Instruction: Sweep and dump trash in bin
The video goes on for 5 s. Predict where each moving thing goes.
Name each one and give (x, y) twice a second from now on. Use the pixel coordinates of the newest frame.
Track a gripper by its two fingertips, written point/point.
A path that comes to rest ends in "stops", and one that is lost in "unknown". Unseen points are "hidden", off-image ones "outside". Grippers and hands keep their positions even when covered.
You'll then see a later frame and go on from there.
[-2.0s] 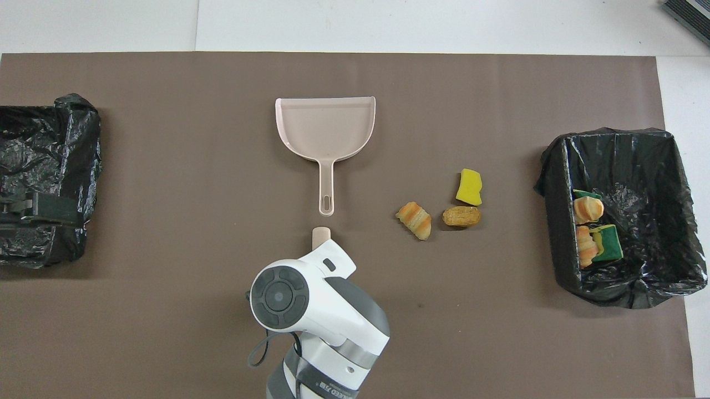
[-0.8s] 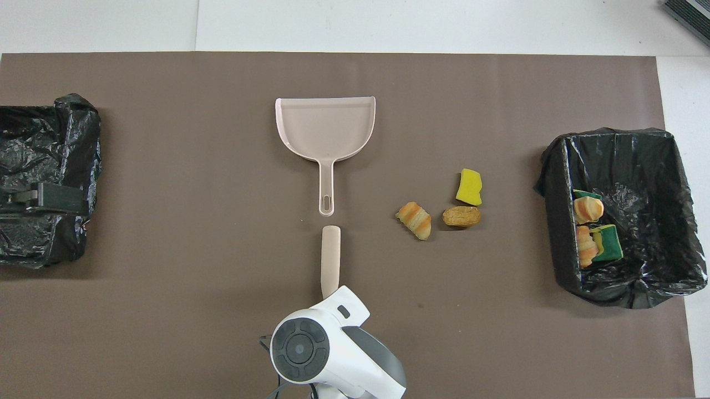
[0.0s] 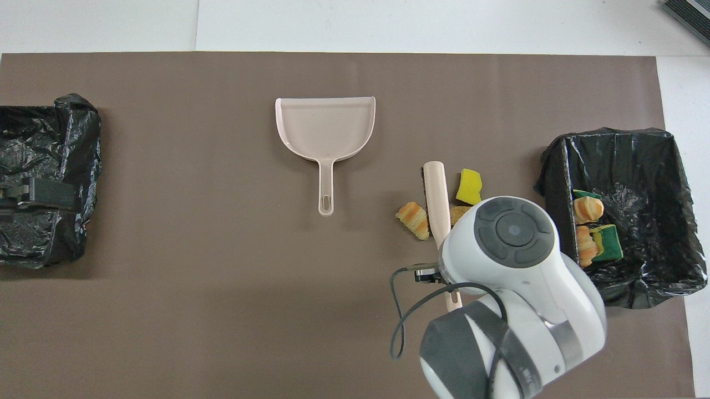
beige hand brush: (443, 234) (494, 219) (501, 218) stops
robot's left gripper: (74, 205)/(9, 214) (74, 205)/(9, 215) (74, 205)/(8, 215) (74, 205)/(8, 215) (74, 205)/(8, 215) (74, 205)/(8, 215) (74, 206)/(8, 215) (74, 206)/(9, 215) (194, 201)/(136, 205) (272, 196)/(222, 196) (299, 185)/(253, 184)
robot's right gripper: (460, 274)/(446, 275) (519, 256)/(506, 258) (520, 256)/(507, 258) (518, 254)/(505, 256) (523, 249)/(510, 251) stops

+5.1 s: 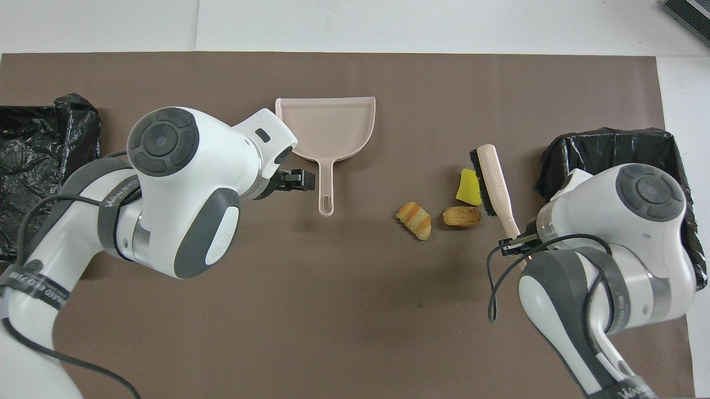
beige hand brush: (503, 213) (515, 210) (509, 217) (500, 226) (492, 222) (507, 234) (502, 247) (485, 250) (432, 262) (410, 258) (408, 236)
pale pink dustpan: (325, 146) (325, 146) (325, 146) (325, 147) (331, 145) (322, 166) (305, 199) (302, 222) (307, 217) stops
striped toy croissant: (414, 221) (414, 221) (414, 221) (414, 221) (414, 221) (414, 221) (414, 221) (414, 221) (390, 221) (370, 217) (340, 207)
golden brown toy nugget: (461, 216) (461, 216) (461, 216) (458, 222) (451, 222) (450, 222) (450, 222) (447, 223) (402, 241) (371, 244) (332, 233)
yellow and green sponge: (469, 186) (469, 186) (469, 186) (467, 193) (447, 194) (446, 194) (446, 194) (446, 194) (409, 191) (389, 189) (373, 189)
robot's left gripper: (304, 183)/(259, 183) (331, 181)/(290, 179) (349, 194)/(309, 189) (326, 195)/(311, 193) (315, 194)/(301, 189) (284, 204)/(274, 192) (231, 237)/(228, 222) (244, 235)/(240, 220) stops
robot's right gripper: (522, 247)/(510, 250) (533, 244)/(522, 247) (525, 252)/(514, 255) (515, 260)/(504, 263) (508, 258)/(497, 261) (530, 271)/(518, 274) (518, 284)/(506, 286) (478, 284)/(467, 286) (429, 299)/(417, 300) (372, 305)/(360, 306) (394, 281)/(382, 283)

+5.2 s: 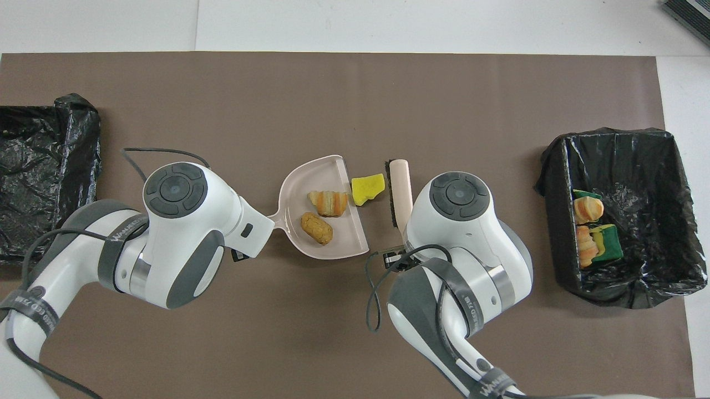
beige hand brush: (407, 227) (380, 235) (345, 244) (355, 237) (369, 247) (338, 299) (319, 326) (319, 331) stops
pale pink dustpan: (307, 214) (304, 213) (299, 211) (293, 208) (271, 191) (168, 195) (67, 211) hidden hidden hidden hidden
striped toy croissant: (328, 203) (314, 206) (294, 209) (289, 206) (261, 192) (155, 197) (54, 211) hidden hidden hidden hidden
golden brown toy nugget: (316, 228) (312, 231) (308, 233) (304, 229) (278, 213) (175, 223) (77, 242) hidden hidden hidden hidden
yellow and green sponge: (367, 188) (345, 198) (312, 208) (307, 204) (276, 187) (173, 192) (80, 208) hidden hidden hidden hidden
robot's left gripper: (245, 236)/(241, 222) (242, 236)/(238, 222) (241, 235)/(237, 222) (217, 225)/(212, 212) (174, 216)/(170, 201) (62, 220)/(60, 203) outside outside outside outside outside
robot's right gripper: (421, 264)/(409, 266) (385, 273)/(374, 276) (361, 279)/(350, 282) (398, 278)/(385, 282) (381, 318)/(367, 319) (330, 362)/(317, 363) (328, 370)/(316, 371) (333, 367)/(305, 369) (356, 315)/(309, 316) (411, 262)/(361, 269) (474, 216)/(422, 224)

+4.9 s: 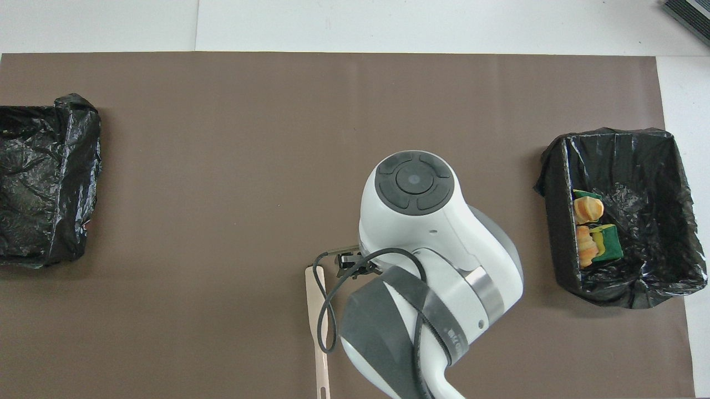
pale pink dustpan: hidden hidden (1, 197) (42, 151) (149, 136) (264, 139) (302, 148) (313, 156) stops
robot's left gripper: outside outside outside outside (140, 197)/(121, 193) (270, 201)/(254, 200) (305, 203)/(291, 202) (314, 211)/(300, 210) (312, 210)/(285, 210) (255, 184)/(211, 185) (152, 191)/(103, 186)
robot's right gripper: (461, 225)/(409, 233) (551, 182)/(498, 196) (648, 161)/(588, 165) (695, 169)/(633, 164) (688, 178)/(626, 174) stops

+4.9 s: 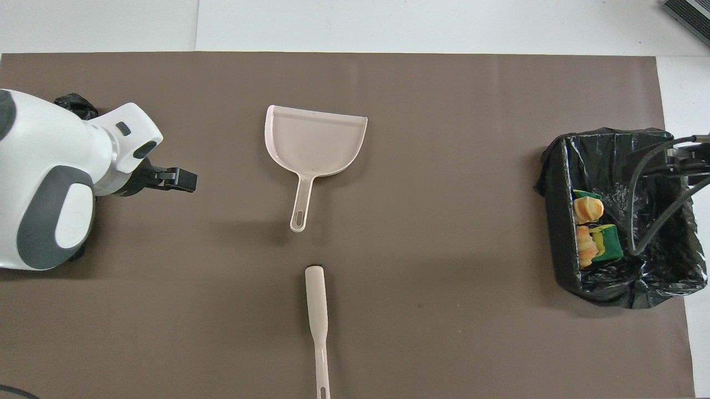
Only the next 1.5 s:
robot's left gripper: (168, 188)/(120, 184) (108, 196)/(53, 189) (62, 220)/outside (51, 221)/outside

